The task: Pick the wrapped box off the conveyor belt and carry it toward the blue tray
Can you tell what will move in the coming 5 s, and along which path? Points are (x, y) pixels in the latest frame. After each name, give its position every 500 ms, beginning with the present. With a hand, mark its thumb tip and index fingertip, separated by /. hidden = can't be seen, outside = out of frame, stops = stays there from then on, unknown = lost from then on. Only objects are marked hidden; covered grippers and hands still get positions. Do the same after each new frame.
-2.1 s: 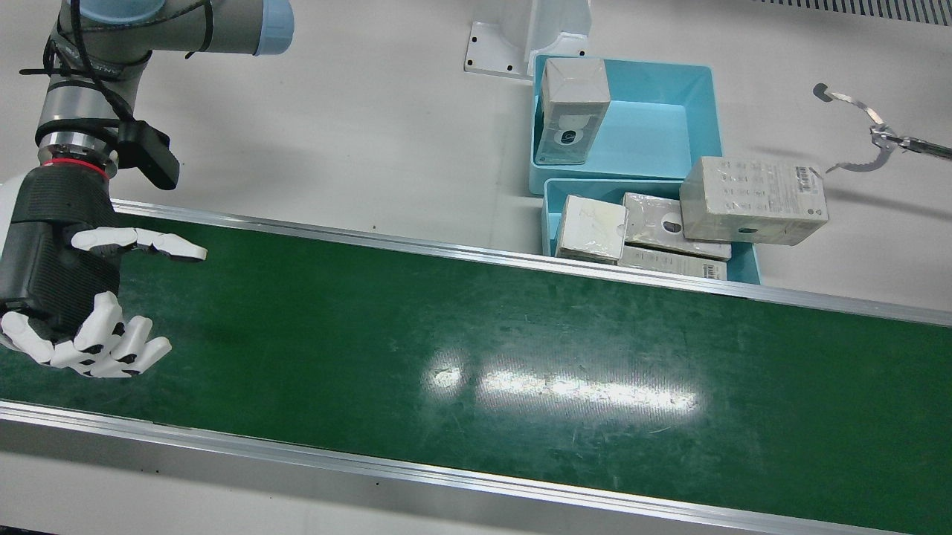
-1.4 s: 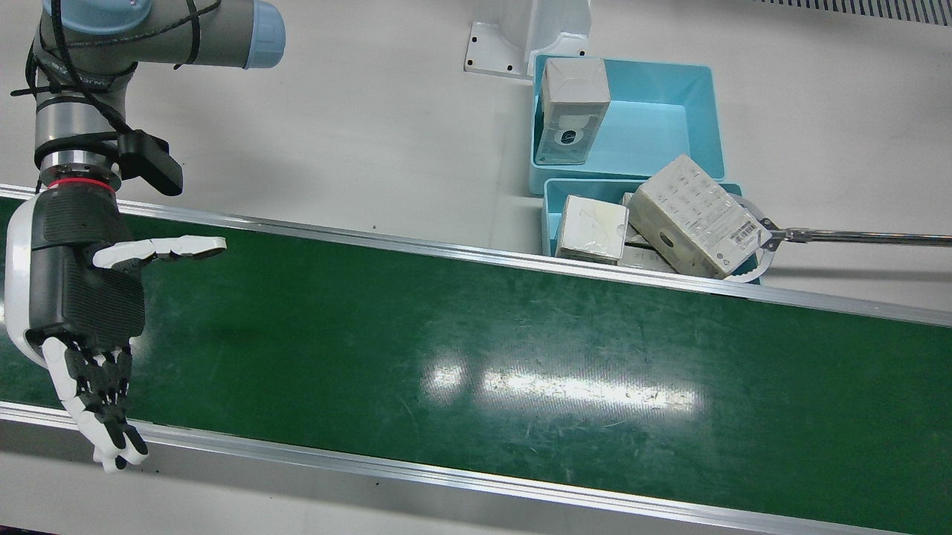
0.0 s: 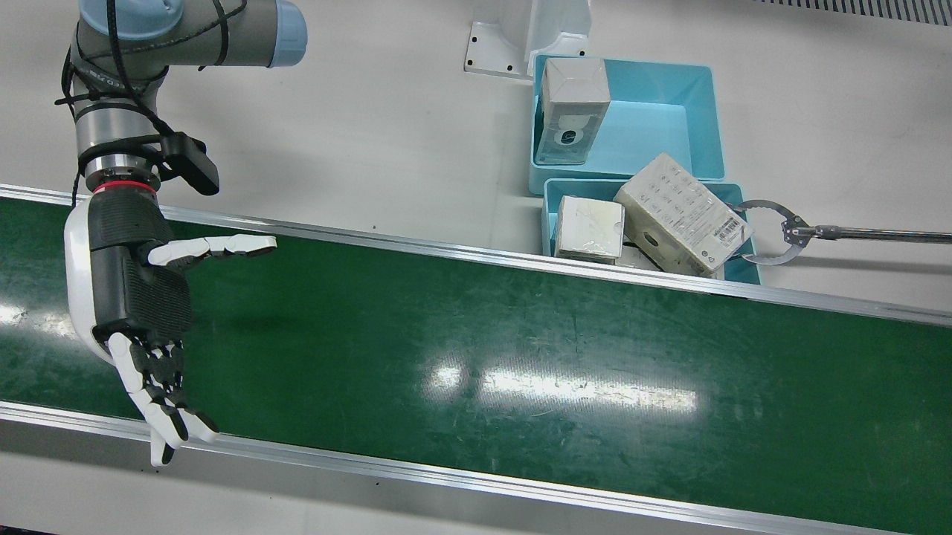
large plastic-wrapped box: hidden hidden (932, 438) (921, 434) (904, 426) (887, 418) (859, 411) (824, 406) (789, 401) (754, 396) (712, 390)
blue tray: (626, 129) (626, 129) (626, 129) (626, 129) (626, 129) (626, 129) (624, 147) (621, 175) (618, 202) (622, 220) (622, 220)
blue tray: (650, 241) (650, 241) (651, 241) (678, 237) (785, 212) (891, 187) (930, 178) stops
small white box with round mark: (573, 110) (573, 110) (573, 110) (573, 110) (573, 110) (573, 110) (570, 129) (565, 160) (561, 190) (564, 215) (565, 213)
small cream box: (589, 232) (589, 232) (590, 232) (622, 227) (753, 196) (884, 166) (931, 155) stops
metal reacher tool: (836, 233) (838, 249) (840, 261) (848, 238) (876, 143) (905, 48) (881, 47) (827, 99) (776, 150) (778, 163) (800, 65)
five-fingered robot hand: (275, 242)/(214, 435) (291, 232)/(242, 424) (303, 226)/(265, 415) (304, 230)/(267, 418) (308, 226)/(269, 420) (312, 223)/(271, 423) (318, 224)/(277, 424) (323, 228)/(284, 424) stops

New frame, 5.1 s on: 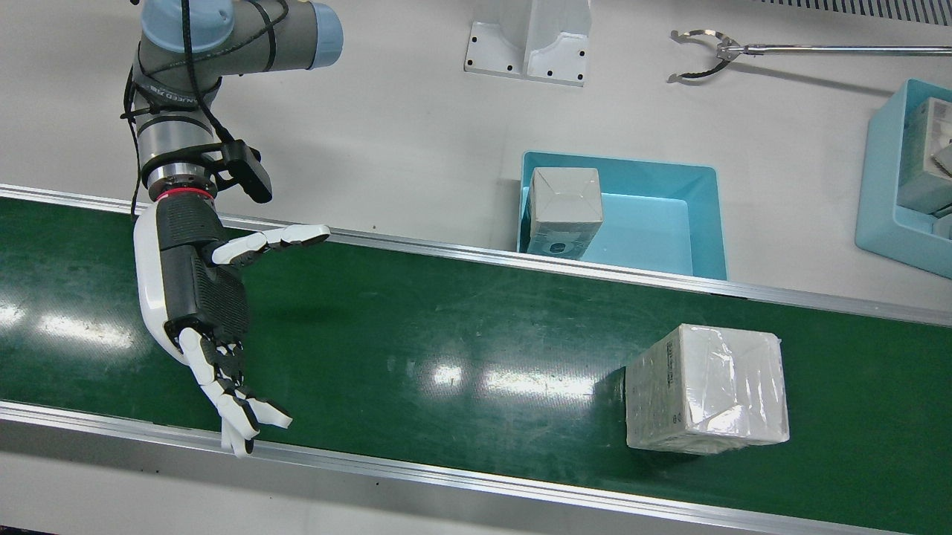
large plastic-wrapped box: (707, 389) (665, 383) (622, 377) (564, 368) (528, 363) (492, 358) (456, 354) (431, 350) (439, 309) (453, 262) (505, 211)
blue tray: (930, 178) (932, 181) (934, 183) (943, 211) (942, 200) (941, 189) (940, 179) (931, 207) stops
five-fingered robot hand: (329, 230)/(290, 422) (335, 236)/(295, 424) (341, 241)/(300, 427) (341, 238)/(295, 433) (359, 247)/(314, 437) (377, 257)/(333, 442) (394, 266)/(351, 446) (401, 266)/(358, 445) (414, 233)/(399, 384) (429, 194)/(447, 313) (478, 153)/(515, 243)

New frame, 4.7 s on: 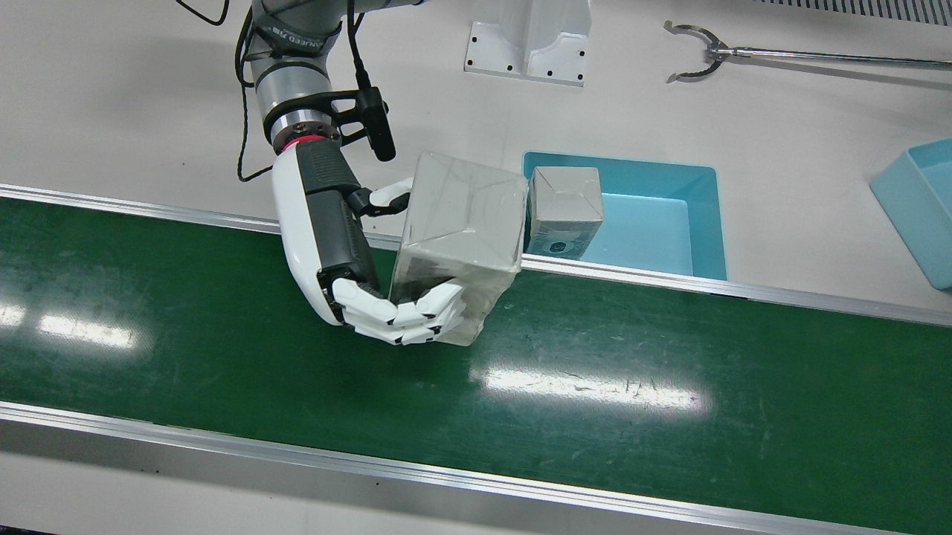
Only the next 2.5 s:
large plastic-wrapped box: (458, 247) (528, 193) (603, 178) (678, 172) (702, 174) (714, 178)
five-fingered robot hand: (434, 181)/(463, 290) (501, 139)/(541, 220) (575, 131)/(615, 200) (651, 131)/(686, 193) (683, 130)/(710, 228) (704, 129)/(723, 270)

